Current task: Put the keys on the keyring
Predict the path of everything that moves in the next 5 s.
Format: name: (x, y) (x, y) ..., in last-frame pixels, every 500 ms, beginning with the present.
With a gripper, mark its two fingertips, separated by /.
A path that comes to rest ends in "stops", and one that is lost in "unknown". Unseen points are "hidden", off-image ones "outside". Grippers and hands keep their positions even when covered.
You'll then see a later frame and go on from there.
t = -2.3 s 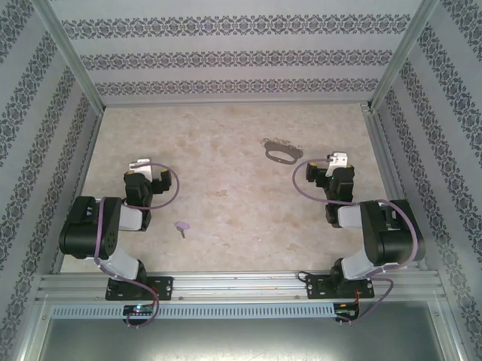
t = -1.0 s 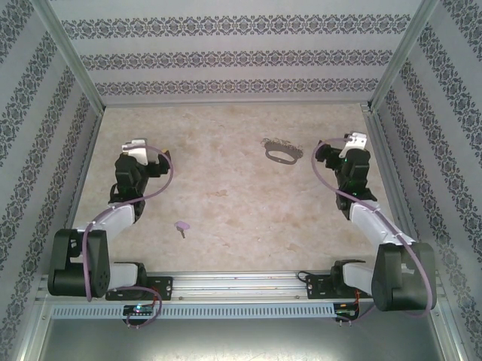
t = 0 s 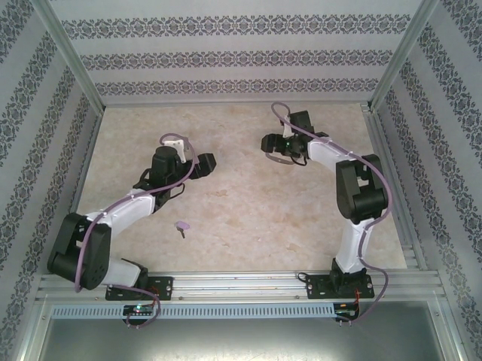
metal keyring holder plate: (282, 151) (282, 151) (281, 151) (271, 161) (252, 182) (242, 193) (235, 199) stops
robot's left gripper: (192, 161)/(213, 158) (188, 163)/(209, 159) (184, 161)/(205, 156) (181, 161)/(202, 156) (176, 159)/(197, 154) (170, 158)/(192, 153) (168, 159)/(191, 155) (173, 164)/(195, 160) (196, 183)/(218, 181) (181, 177)/(205, 173) (168, 172)/(191, 166)
robot's right gripper: (265, 145)/(283, 149) (264, 150)/(282, 152) (264, 152)/(280, 154) (257, 164)/(272, 165) (233, 187)/(249, 184) (210, 210)/(226, 205) (230, 196)/(247, 194) (255, 189)/(275, 190) (265, 178)/(289, 180) (236, 200)/(256, 196) (228, 203)/(247, 199)

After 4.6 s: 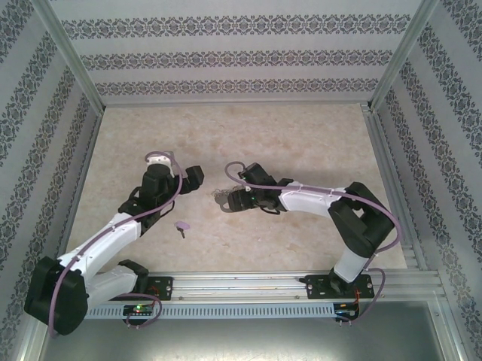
robot's left gripper: (175, 175)/(199, 170) (168, 172)/(191, 166) (167, 170)/(190, 164) (170, 171)/(192, 166) (174, 173)/(196, 168) (179, 177)/(200, 171) (178, 176)/(199, 171) (178, 175)/(199, 170) (178, 175)/(199, 170) (180, 177)/(201, 172) (182, 178)/(203, 173)
robot's right gripper: (233, 201)/(252, 197) (228, 205)/(246, 200) (227, 213)/(246, 208) (226, 204)/(250, 197) (264, 189)/(289, 188) (258, 202)/(279, 203) (243, 199)/(264, 200) (244, 200)/(264, 202) (233, 194)/(253, 196) (254, 200)/(272, 200) (250, 200)/(266, 198)

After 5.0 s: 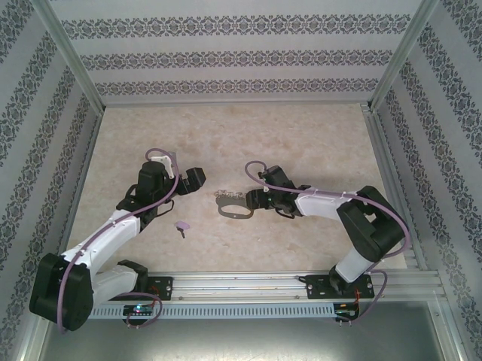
robot's right gripper: (250, 199)/(265, 198) (245, 199)/(259, 197) (248, 203)/(260, 202) (248, 208)/(260, 206) (248, 197)/(260, 196) (248, 199)/(257, 198) (251, 204)/(259, 203) (251, 208)/(259, 207) (253, 211)/(263, 209) stops

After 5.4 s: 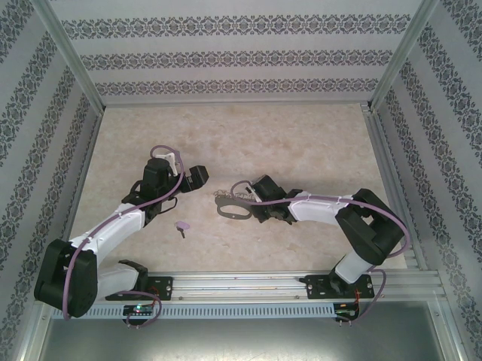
robot's right gripper: (257, 209)/(260, 207) (254, 201)/(261, 198) (252, 206)/(262, 202) (249, 204)/(258, 200) (250, 208)/(258, 205) (250, 199)/(261, 197) (248, 198)/(257, 196) (250, 209)/(257, 207) (249, 209)/(256, 207) (251, 211)/(258, 209) (252, 217)/(258, 215)

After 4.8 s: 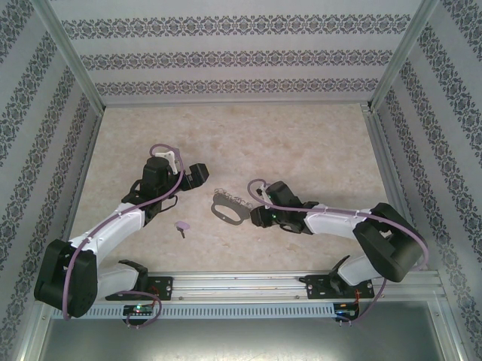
robot's left gripper: (186, 175)/(206, 169) (186, 174)/(206, 169) (186, 174)/(206, 169) (186, 174)/(206, 169) (186, 174)/(206, 169) (193, 174)/(212, 171) (204, 172)/(221, 171) stops
robot's right gripper: (253, 216)/(259, 214) (252, 218)/(258, 217) (250, 215)/(254, 214) (251, 215)/(253, 214) (253, 212)/(253, 212) (255, 198)/(256, 198) (255, 200)/(255, 200) (259, 213)/(260, 213) (254, 206)/(265, 204) (254, 214)/(263, 212) (253, 212)/(263, 210)

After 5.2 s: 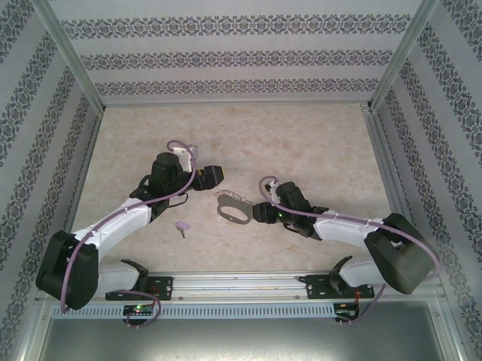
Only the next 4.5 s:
metal keyring holder plate: (236, 208) (236, 208) (236, 208) (236, 208) (236, 208) (237, 206) (244, 199) (252, 188) (241, 177) (238, 171)
robot's left gripper: (205, 172)/(224, 171) (205, 172)/(224, 171) (205, 172)/(224, 171) (205, 172)/(224, 171) (205, 172)/(224, 171) (204, 171)/(223, 171) (205, 154)/(224, 156) (221, 153)/(232, 157) (234, 156)/(237, 159) (237, 146)/(240, 150)
robot's right gripper: (253, 210)/(263, 208) (253, 214)/(262, 212) (253, 214)/(261, 212) (253, 214)/(259, 213) (254, 215)/(259, 214) (258, 212)/(258, 212) (256, 189)/(256, 189) (252, 168)/(252, 168) (249, 155)/(250, 155) (244, 157)/(244, 157)

